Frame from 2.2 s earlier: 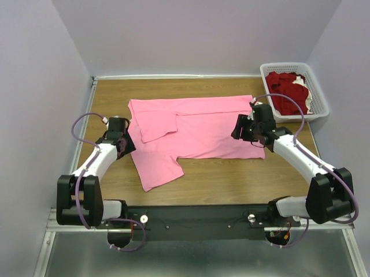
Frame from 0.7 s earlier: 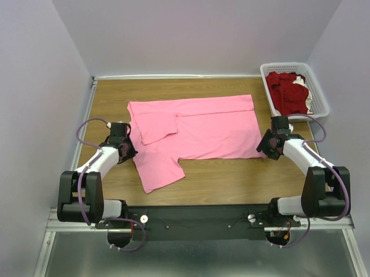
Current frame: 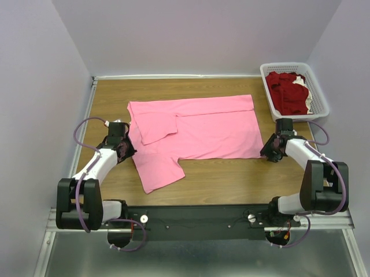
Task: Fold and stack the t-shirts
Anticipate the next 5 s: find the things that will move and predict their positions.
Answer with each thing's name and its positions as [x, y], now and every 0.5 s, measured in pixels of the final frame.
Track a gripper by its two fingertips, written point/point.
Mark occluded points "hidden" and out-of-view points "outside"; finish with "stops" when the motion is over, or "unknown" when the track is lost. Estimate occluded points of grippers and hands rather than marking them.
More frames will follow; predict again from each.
pink t-shirt: [190, 136] [189, 136] [189, 135] [189, 129] [189, 123] stops
robot's left gripper: [132, 152]/[132, 152] [131, 150]/[131, 150] [129, 149]/[129, 149] [130, 139]/[130, 139] [130, 131]/[130, 131] [129, 127]/[129, 127] [129, 126]/[129, 126] [129, 123]/[129, 123] [121, 124]/[132, 118] [139, 138]/[151, 135] [148, 154]/[155, 153]
robot's right gripper: [262, 155]/[268, 159] [265, 157]/[265, 157] [268, 151]/[268, 151] [268, 133]/[268, 133] [265, 120]/[265, 120] [263, 115]/[263, 115] [260, 118]/[260, 118] [261, 118]/[261, 118] [255, 113]/[261, 115] [243, 106]/[256, 111] [241, 125]/[254, 129]

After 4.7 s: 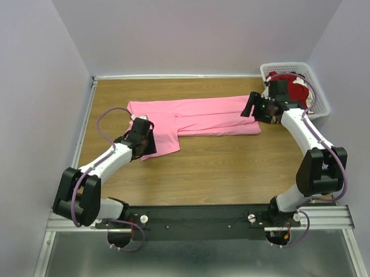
pink t-shirt: [188, 122] [188, 122] [193, 118] [194, 117] [194, 117] [194, 117] [194, 119] [194, 124] [195, 129] stops
robot's left gripper: [146, 151]/[154, 150] [150, 152]/[154, 152] [153, 124]/[153, 124] [156, 100]/[156, 100] [146, 101]/[158, 100] [139, 114]/[140, 114] [133, 133]/[133, 133] [130, 147]/[130, 147] [126, 126]/[136, 122] [142, 118]/[148, 114] [145, 121]/[152, 117]
robot's right gripper: [242, 115]/[255, 119] [241, 127]/[254, 131] [241, 128]/[253, 132] [239, 129]/[250, 133] [235, 124]/[246, 129] [239, 121]/[246, 125] [245, 126]/[251, 129] [262, 144]/[270, 149] [235, 118]/[242, 122] [190, 114]/[195, 117] [178, 115]/[181, 118]

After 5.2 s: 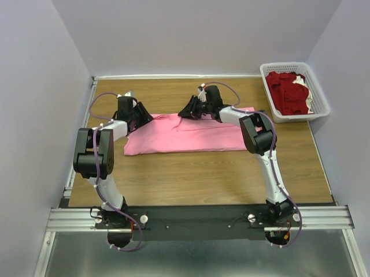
robot's left gripper: [146, 121]/[152, 118] [147, 119]/[153, 116] [145, 119]/[152, 115] [146, 118]/[151, 115] [144, 117]/[149, 114] [146, 118]/[149, 116] [146, 114]/[146, 114] [142, 114]/[142, 114] [141, 115]/[141, 115] [141, 115]/[141, 115] [141, 120]/[141, 120]
robot's right gripper: [178, 116]/[180, 117] [178, 117]/[179, 118] [178, 118]/[178, 118] [178, 118]/[178, 118] [178, 118]/[178, 118] [178, 118]/[178, 118] [179, 119]/[179, 119] [177, 118]/[177, 118] [178, 116]/[178, 116] [173, 119]/[173, 119] [177, 128]/[177, 128]

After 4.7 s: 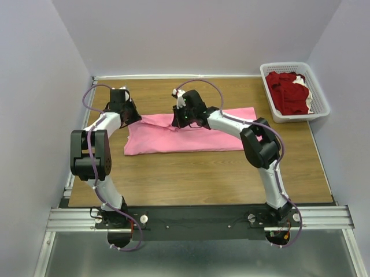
pink t-shirt: [195, 132] [195, 132] [195, 132] [195, 132] [195, 132] [199, 131] [199, 143] [197, 152] [195, 150] [208, 141] [212, 137]
robot's left gripper: [141, 118]/[141, 118] [141, 121]/[141, 121] [140, 126]/[140, 126] [134, 126]/[140, 124] [133, 126]/[141, 124] [136, 145]/[140, 143] [136, 120]/[142, 118] [121, 102]/[135, 97] [115, 126]/[130, 121] [119, 128]/[133, 124] [138, 129]/[153, 127]
robot's right gripper: [173, 125]/[173, 125] [176, 127]/[176, 127] [173, 130]/[173, 130] [171, 137]/[174, 134] [179, 134]/[184, 132] [219, 142]/[225, 142] [204, 168]/[210, 167] [171, 145]/[176, 143] [152, 137]/[155, 135] [173, 109]/[177, 111] [185, 98]/[191, 100]

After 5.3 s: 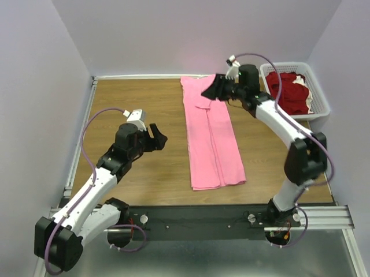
pink t-shirt: [212, 136] [212, 136] [206, 136] [202, 136] stops
robot's left gripper: [153, 138]/[166, 137] [167, 152]/[181, 151] [162, 156]/[176, 155] [157, 160]/[171, 159] [160, 162]/[173, 162] [161, 163]/[175, 163] [165, 166]/[178, 166] [166, 167]/[179, 168] [166, 169]/[179, 171] [167, 175]/[179, 177] [170, 182]/[178, 184]
robot's right gripper: [202, 95]/[208, 95] [207, 166]/[210, 166] [190, 179]/[193, 179] [190, 172]/[196, 170] [212, 183]/[216, 182] [208, 189]/[211, 188] [212, 180]/[221, 179] [223, 181]/[232, 181] [223, 187]/[229, 188] [224, 188]/[224, 188] [224, 188]/[224, 188]

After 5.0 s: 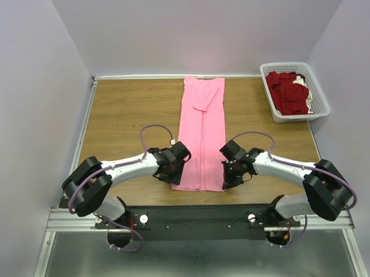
pink t-shirt: [201, 137] [202, 137] [201, 141] [199, 142] [198, 125] [198, 120] [198, 120] [198, 120] [198, 120] [197, 122] [197, 124]
robot's left gripper: [170, 182]/[178, 184] [172, 184]/[178, 186] [177, 186]/[177, 186] [181, 192]/[181, 192] [177, 136]/[177, 136] [175, 123]/[175, 123] [173, 126]/[177, 126] [182, 121]/[184, 122] [185, 149]/[185, 149] [186, 151]/[186, 151] [183, 156]/[183, 156]
robot's right gripper: [224, 188]/[224, 188] [224, 187]/[224, 187] [224, 187]/[224, 187] [225, 185]/[225, 185] [221, 134]/[221, 134] [222, 121]/[222, 121] [221, 124]/[222, 124] [215, 120]/[217, 120] [207, 131]/[207, 131] [206, 124]/[206, 124] [200, 113]/[201, 113]

